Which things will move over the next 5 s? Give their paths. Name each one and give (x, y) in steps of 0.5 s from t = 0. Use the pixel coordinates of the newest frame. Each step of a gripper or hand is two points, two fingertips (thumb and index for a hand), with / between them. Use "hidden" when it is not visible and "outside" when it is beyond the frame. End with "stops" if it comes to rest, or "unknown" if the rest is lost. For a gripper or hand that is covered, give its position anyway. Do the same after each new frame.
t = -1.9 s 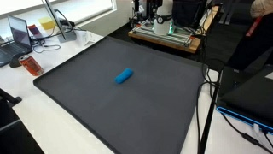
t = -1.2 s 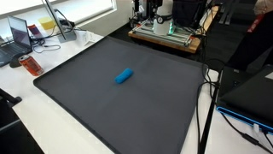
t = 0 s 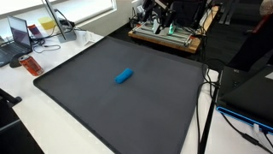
human hand: outside outside outside outside outside outside outside outside (270, 43)/(261, 54) (256, 39)/(247, 52) (246, 35)/(236, 48)
gripper: (144, 22)/(156, 33) (142, 35)/(153, 48) (136, 45)/(146, 59) (133, 50)/(140, 66) (132, 50)/(138, 67) (126, 53)/(136, 71) (120, 58)/(135, 74) (112, 61)/(129, 74) (103, 60)/(121, 70) (100, 60)/(117, 68) (98, 61)/(113, 65)

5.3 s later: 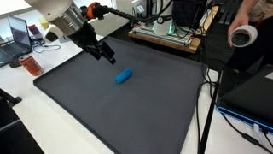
human hand: (241, 33)/(231, 46) (231, 30)/(221, 42) (221, 24)/(212, 36) (218, 15)/(209, 26) (219, 6)/(211, 15) (219, 4)/(210, 10) outside outside outside outside outside
gripper: (99, 58)/(113, 63) (102, 56)/(115, 60) (101, 55)/(111, 57) (98, 54)/(107, 55) (101, 53)/(111, 52) (106, 50)/(116, 48) (112, 48)/(123, 46) (119, 46)/(130, 47) (125, 46)/(137, 50) (124, 51)/(134, 56) (129, 54)/(139, 59)

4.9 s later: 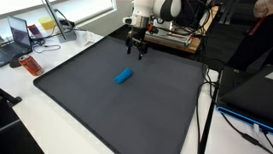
gripper: (129, 54)/(140, 60) (129, 54)/(139, 59) (130, 55)/(141, 61) (131, 56)/(144, 61) (128, 58)/(141, 63) (124, 63)/(137, 69) (120, 64)/(134, 71) (116, 64)/(131, 70) (115, 68)/(131, 72) (116, 71)/(131, 73) (118, 73)/(132, 74)

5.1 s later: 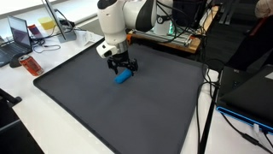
gripper: (118, 73)/(132, 75) (118, 75)/(132, 77) (121, 77)/(129, 78) (123, 77)/(126, 78) (119, 76)/(130, 77) (115, 73)/(130, 76) (119, 68)/(134, 74) (126, 64)/(140, 73) (129, 62)/(139, 73) (132, 62)/(140, 74) (133, 62)/(138, 75)

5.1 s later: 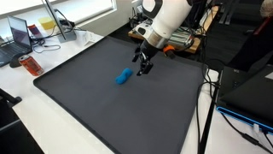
gripper: (134, 62)/(139, 75) (136, 64)/(138, 76) (137, 63)/(138, 76) (137, 63)/(139, 78) (130, 63)/(134, 78) (122, 61)/(128, 76) (110, 60)/(119, 75) (102, 62)/(114, 74) (103, 60)/(117, 69) (104, 61)/(118, 67) (100, 61)/(114, 63)

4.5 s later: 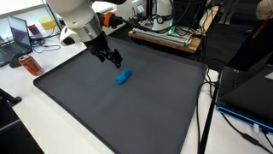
human hand: outside outside outside (262, 6)/(256, 18) (254, 5)/(249, 17) (249, 3)/(244, 14) (249, 2)/(244, 13) outside outside outside outside
gripper: (104, 61)/(118, 67) (100, 61)/(113, 63) (97, 61)/(109, 59) (96, 65)/(108, 61) (98, 68)/(110, 62) (100, 69)/(112, 61) (102, 71)/(114, 62) (105, 69)/(117, 62) (108, 65)/(122, 60) (113, 60)/(127, 57) (116, 55)/(131, 55)

